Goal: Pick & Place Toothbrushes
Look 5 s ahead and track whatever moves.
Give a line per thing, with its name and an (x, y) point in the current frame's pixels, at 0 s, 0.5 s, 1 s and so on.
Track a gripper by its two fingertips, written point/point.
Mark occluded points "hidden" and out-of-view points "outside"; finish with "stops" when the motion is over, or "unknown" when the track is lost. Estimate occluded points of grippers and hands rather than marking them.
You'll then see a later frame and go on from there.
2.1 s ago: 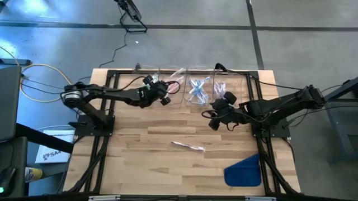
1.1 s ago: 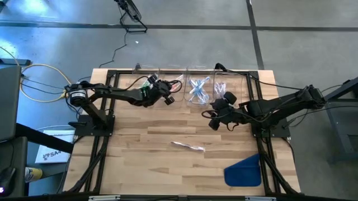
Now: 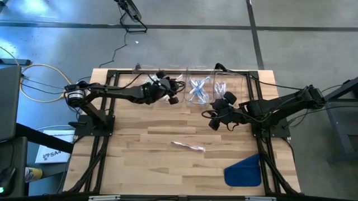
robot's left gripper: (176, 79)/(178, 84) (177, 82)/(178, 87) (181, 85)/(182, 90) (188, 98)/(188, 104) (182, 105)/(181, 111) (174, 121)/(172, 126) (173, 123)/(172, 128) (171, 127)/(169, 132) (172, 131)/(169, 136) (177, 136)/(174, 141) (177, 139)/(173, 143)
robot's right gripper: (207, 110)/(210, 104) (207, 110)/(210, 104) (207, 110)/(210, 104) (207, 110)/(210, 104) (207, 110)/(211, 104) (207, 110)/(211, 104) (207, 110)/(211, 104) (206, 114)/(209, 107) (204, 116)/(207, 110) stops

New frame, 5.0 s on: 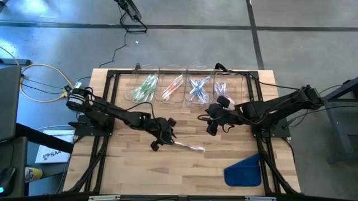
wrapped purple toothbrush: (189, 146) (189, 146) (188, 145) (187, 144) (187, 145) (190, 133) (193, 117) (194, 112) (194, 109) (194, 107) (197, 107)
robot's left gripper: (177, 139)/(173, 143) (175, 140)/(172, 144) (177, 142)/(174, 147) (178, 141)/(175, 146) (177, 141)/(177, 142) (181, 134)/(181, 134) (184, 115)/(183, 115) (185, 104)/(185, 105) stops
robot's right gripper: (203, 117)/(205, 111) (202, 118)/(205, 112) (202, 118)/(205, 112) (202, 118)/(205, 112) (202, 118)/(205, 112) (204, 130)/(205, 124) (218, 126)/(217, 119) (206, 116)/(207, 108) (189, 110)/(191, 102) (188, 108)/(189, 103) (188, 107)/(189, 107)

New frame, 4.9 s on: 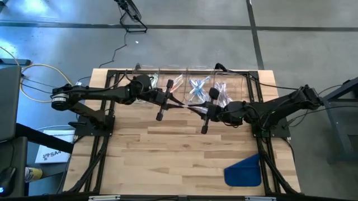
wrapped purple toothbrush: (194, 108) (207, 105) (223, 95) (225, 93) (223, 93) (222, 94) stops
robot's left gripper: (185, 106)/(184, 106) (185, 100)/(182, 109) (174, 93)/(171, 103) (173, 96)/(170, 106) (173, 96)/(170, 106) (173, 97)/(170, 107) (173, 95)/(170, 105) (172, 96)/(170, 106) (172, 95)/(170, 105) (173, 93)/(171, 103) (173, 97)/(172, 98)
robot's right gripper: (188, 107)/(189, 107) (193, 104)/(193, 103) (217, 88)/(217, 87) (228, 89)/(229, 89) (231, 96)/(232, 95) (227, 98)/(234, 94) (220, 91)/(226, 88) (193, 90)/(196, 83) (192, 96)/(194, 88) (192, 95)/(194, 89) (193, 92)/(193, 91)

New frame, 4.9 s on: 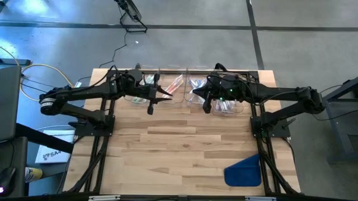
robot's left gripper: (173, 96)/(172, 99) (172, 97)/(172, 98) (172, 99)/(172, 99) (169, 99)/(169, 99) (148, 100)/(148, 100) (138, 102)/(138, 102) (136, 103)/(136, 103) (127, 104)/(127, 104) (134, 104)/(134, 104) (140, 102)/(140, 102) (142, 105)/(142, 105)
robot's right gripper: (193, 92)/(193, 91) (193, 92)/(193, 91) (193, 92)/(193, 91) (198, 98)/(198, 97) (219, 97)/(219, 96) (232, 98)/(232, 98) (243, 99)/(243, 99) (242, 99)/(242, 98) (241, 100)/(241, 99) (238, 100)/(238, 99) (238, 100)/(238, 99)

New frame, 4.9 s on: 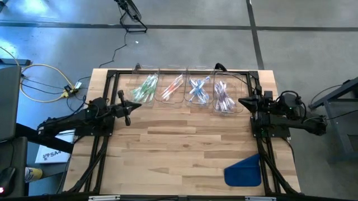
robot's right gripper: (238, 100)/(238, 99) (233, 101)/(233, 101) (227, 106)/(227, 106) (225, 108)/(225, 108) stops

